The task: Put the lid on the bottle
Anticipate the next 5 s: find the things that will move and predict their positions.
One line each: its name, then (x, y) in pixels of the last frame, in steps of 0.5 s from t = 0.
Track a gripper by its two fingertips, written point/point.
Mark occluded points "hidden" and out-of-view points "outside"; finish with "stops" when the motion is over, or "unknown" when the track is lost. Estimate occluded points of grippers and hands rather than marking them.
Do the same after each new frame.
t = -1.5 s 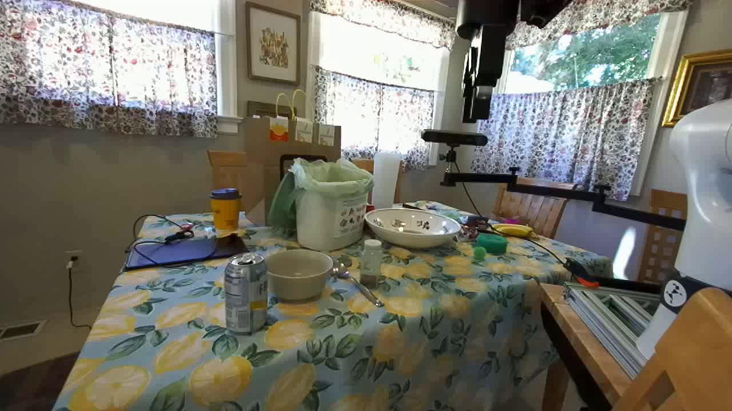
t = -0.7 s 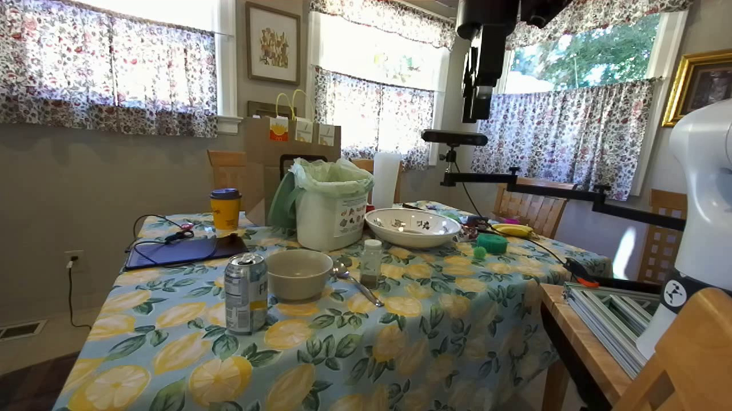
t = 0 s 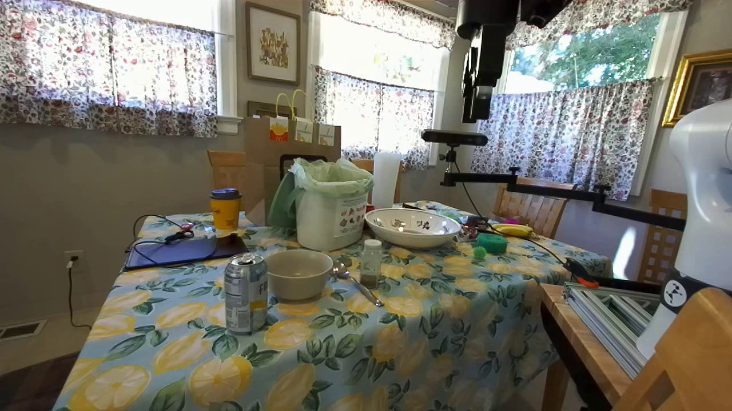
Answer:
gripper: (468, 122)/(478, 120) (439, 100)/(429, 87) (388, 103)/(353, 89) (374, 139)/(336, 129) (373, 161)/(335, 154) (371, 190)/(332, 184) (368, 194)/(329, 187) (362, 199)/(325, 191) (366, 218)/(333, 213) (367, 235)/(336, 231) (373, 244)/(341, 241)

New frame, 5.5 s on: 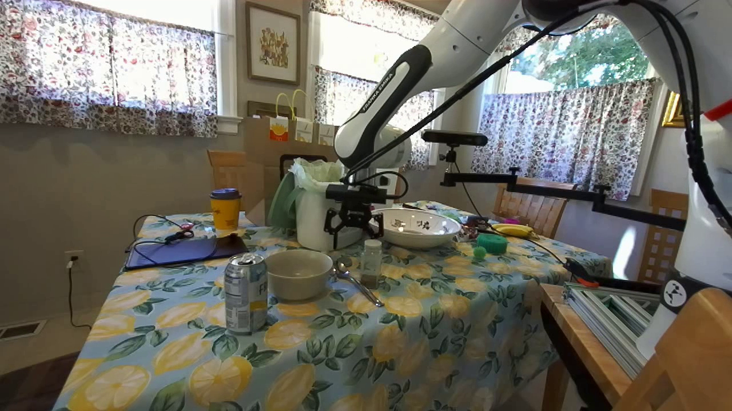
pale green bottle lid: (344, 261) (344, 261) (344, 261) (344, 261) (344, 261) (345, 261) (346, 259) (346, 247) (357, 213) (368, 201) (376, 205)
gripper: (370, 251)/(337, 249) (361, 248)/(329, 244) (363, 252)/(332, 248) (365, 255)/(334, 252) (366, 259)/(335, 256) (361, 262)/(337, 260) (356, 263)/(340, 262) (352, 250)/(336, 249) (356, 207)/(338, 205) (385, 205)/(368, 204) (384, 205)/(367, 204)

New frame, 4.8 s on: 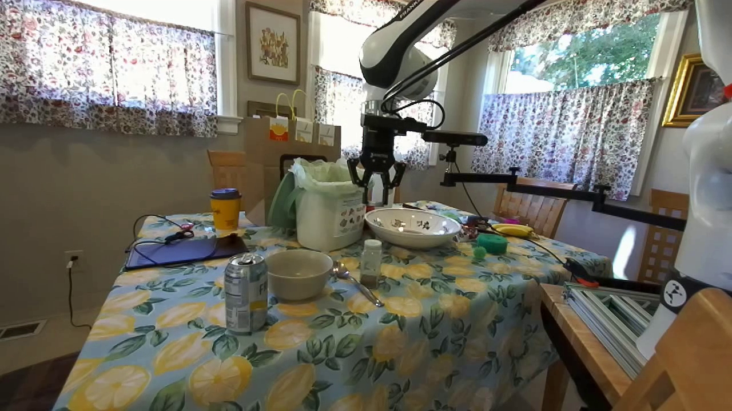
pale green bottle lid: (375, 203) (376, 207) (377, 211) (377, 216) (377, 223) (376, 228) (377, 232) stops
gripper: (384, 205)/(367, 204) (383, 207)/(365, 206) (384, 211)/(367, 211) (389, 221)/(372, 222) (388, 228)/(370, 229) (384, 229)/(367, 229) (386, 233)/(369, 233) (389, 239)/(372, 240) (387, 239)/(370, 240) stops

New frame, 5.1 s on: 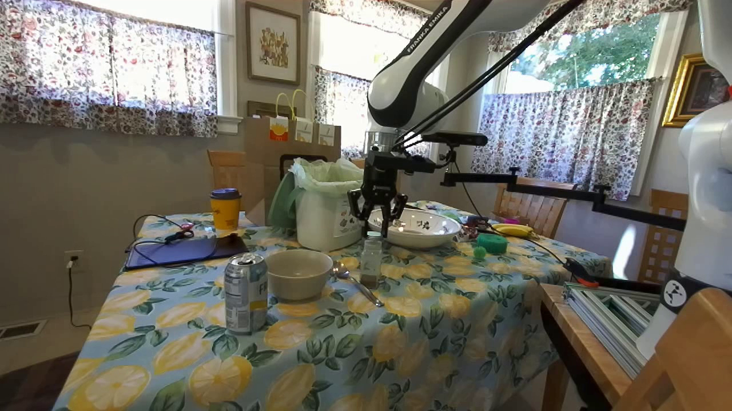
gripper: (383, 237)/(366, 237) (383, 237)/(366, 238) (385, 239)/(368, 239) (384, 240)/(367, 240) (383, 240)/(366, 240) (383, 240)/(366, 240) (384, 243)/(367, 243) (386, 244)/(369, 245) (395, 241)/(362, 241) (411, 191)/(375, 187) (421, 175)/(384, 168)

